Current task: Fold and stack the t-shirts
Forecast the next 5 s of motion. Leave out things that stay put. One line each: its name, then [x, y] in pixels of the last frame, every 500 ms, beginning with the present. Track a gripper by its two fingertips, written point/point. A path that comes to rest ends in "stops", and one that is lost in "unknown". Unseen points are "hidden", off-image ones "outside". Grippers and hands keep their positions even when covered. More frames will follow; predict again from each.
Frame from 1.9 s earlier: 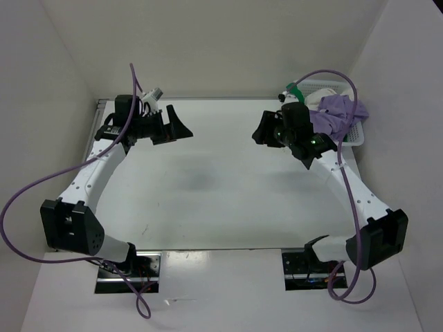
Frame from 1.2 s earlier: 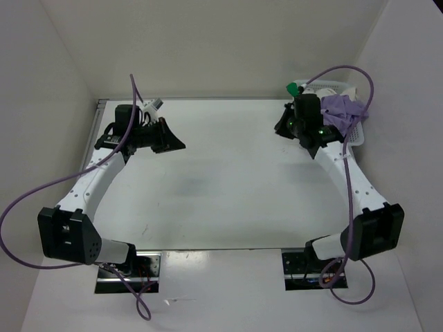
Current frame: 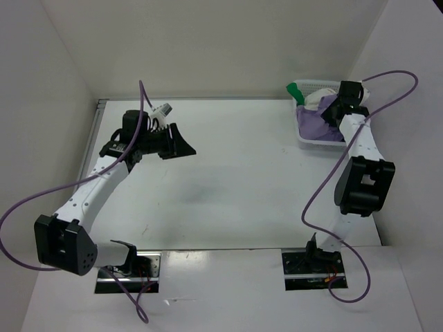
purple t-shirt: [331, 118] [274, 111] [228, 161] [219, 174] [220, 173] stops
robot's left gripper: [190, 153]/[196, 152] [183, 133]/[188, 130] [154, 127]/[160, 122] [157, 163]/[163, 159] [182, 191]/[188, 189] [177, 193]/[185, 191] [179, 194]/[183, 193] [179, 197]/[185, 195] [181, 198]/[184, 197] [183, 197]/[183, 197] [185, 162]/[185, 162]
robot's right gripper: [327, 118]/[327, 118] [311, 33]/[311, 33] [261, 77]/[261, 77] [260, 124]/[262, 125] [237, 184]/[243, 185] [235, 186]/[242, 186] [233, 181]/[240, 181] [233, 182]/[240, 182] [237, 183]/[239, 183] [240, 183]/[240, 183] [253, 155]/[253, 155]

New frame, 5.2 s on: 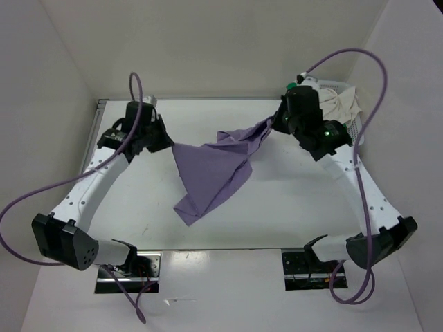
purple t-shirt: [217, 169] [200, 117] [226, 136] [200, 151] [218, 70] [225, 122] [223, 141] [223, 141] [219, 139] [213, 124] [218, 133]
robot's left gripper: [173, 142]/[173, 142] [92, 56]/[92, 56] [65, 53]/[65, 53] [129, 53]/[129, 53] [85, 23]/[85, 23] [110, 151]/[122, 142] [146, 168]/[151, 164] [136, 165]/[140, 156] [141, 158]/[141, 158] [111, 97]/[111, 97] [70, 33]/[70, 33]
robot's right gripper: [273, 118]/[273, 118] [322, 58]/[322, 58] [329, 17]/[329, 17] [255, 26]/[255, 26] [304, 1]/[304, 1] [267, 183]/[267, 183] [266, 189]/[266, 189] [266, 187]/[266, 187] [267, 184]/[267, 184] [294, 102]/[294, 102] [380, 7]/[380, 7]

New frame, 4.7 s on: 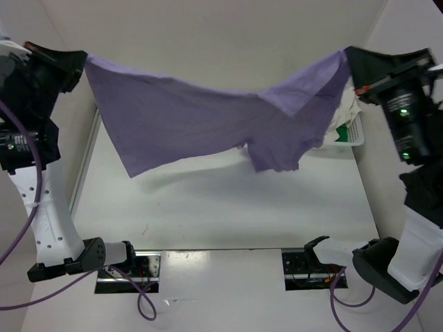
purple t-shirt: [211, 116] [223, 143] [216, 88] [211, 64] [207, 123] [206, 147] [206, 145] [206, 140] stops
robot's left gripper: [83, 50]/[83, 50] [95, 54]/[95, 54] [107, 56]/[107, 56] [90, 44]/[90, 44] [123, 153]/[123, 153] [125, 179]/[125, 179] [126, 160]/[126, 160] [127, 147]/[127, 147] [114, 157]/[117, 151] [120, 177]/[123, 170] [125, 173]/[125, 173]
robot's right gripper: [347, 44]/[347, 44] [297, 8]/[297, 8] [283, 25]/[283, 25] [302, 21]/[302, 21] [283, 161]/[283, 161] [279, 189]/[279, 189] [270, 141]/[270, 141] [267, 126]/[267, 126] [265, 121]/[269, 124] [277, 156]/[280, 159] [280, 165]/[283, 167]

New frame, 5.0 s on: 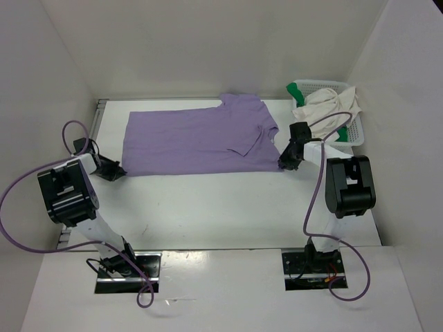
purple t-shirt: [206, 139] [206, 151] [209, 156] [211, 160] [211, 160] [211, 160] [211, 160] [211, 160] [210, 168] [210, 174] [210, 174]
robot's left gripper: [125, 173]/[125, 173] [123, 189]/[123, 189] [117, 202]/[125, 184] [173, 167]/[173, 167] [179, 178]/[179, 178] [173, 183]/[173, 183] [172, 183]/[172, 183] [189, 184]/[189, 184] [187, 199]/[187, 199] [174, 171]/[174, 171] [130, 150]/[134, 145]
robot's right gripper: [281, 165]/[283, 167] [287, 181]/[287, 181] [293, 165]/[299, 171] [255, 174]/[258, 176] [252, 175]/[255, 177] [250, 168]/[250, 168] [231, 147]/[237, 151] [244, 177]/[244, 177] [247, 193]/[247, 193] [245, 176]/[245, 176] [235, 158]/[235, 158]

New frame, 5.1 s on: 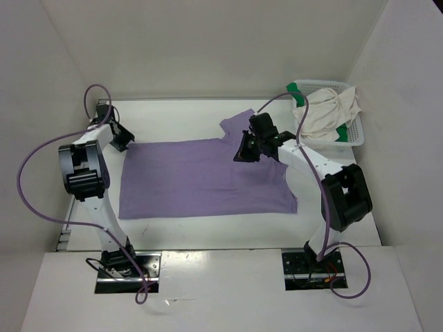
purple t-shirt: [210, 174] [210, 174] [210, 174] [210, 174] [210, 174] [210, 174] [210, 174] [208, 177] [207, 183] [207, 188] [208, 189]
robot's left gripper: [128, 147]/[133, 141] [123, 145]/[128, 141] [130, 143]/[132, 141] [131, 146]/[131, 146] [130, 148]/[130, 148] [130, 147]/[130, 147] [131, 146]/[131, 146] [123, 142]/[123, 142] [123, 157]/[123, 157] [118, 168]/[118, 168] [113, 170]/[116, 166]
robot's right gripper: [235, 159]/[235, 159] [234, 160]/[234, 160] [231, 143]/[231, 143] [249, 114]/[255, 116] [248, 111]/[257, 113] [248, 111]/[252, 113] [252, 109]/[252, 109] [266, 118]/[266, 118] [278, 160]/[278, 160] [287, 180]/[287, 180] [286, 180]/[291, 183]

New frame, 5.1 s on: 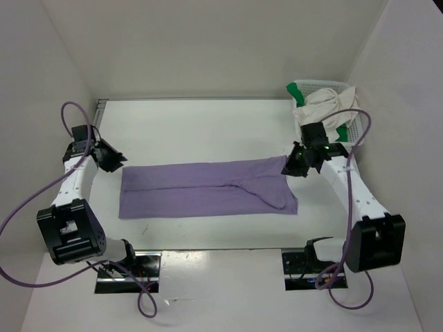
purple t-shirt: [208, 189] [208, 189] [208, 189] [208, 189] [208, 189] [208, 190] [207, 188] [199, 179] [191, 170] stops
robot's left gripper: [123, 163]/[126, 160] [150, 177]/[153, 174] [151, 178]/[154, 175] [152, 177]/[155, 174] [153, 175]/[156, 172] [165, 168]/[168, 166] [163, 179]/[166, 176] [165, 172]/[169, 169] [173, 178]/[178, 174] [175, 163]/[175, 162] [176, 163]/[176, 163]
robot's right gripper: [282, 172]/[282, 172] [249, 169]/[254, 171] [247, 175]/[250, 175] [249, 179]/[249, 179] [234, 202]/[238, 203] [252, 177]/[252, 177] [268, 175]/[268, 175] [235, 128]/[235, 128] [233, 108]/[233, 108] [261, 147]/[261, 147] [251, 140]/[251, 140]

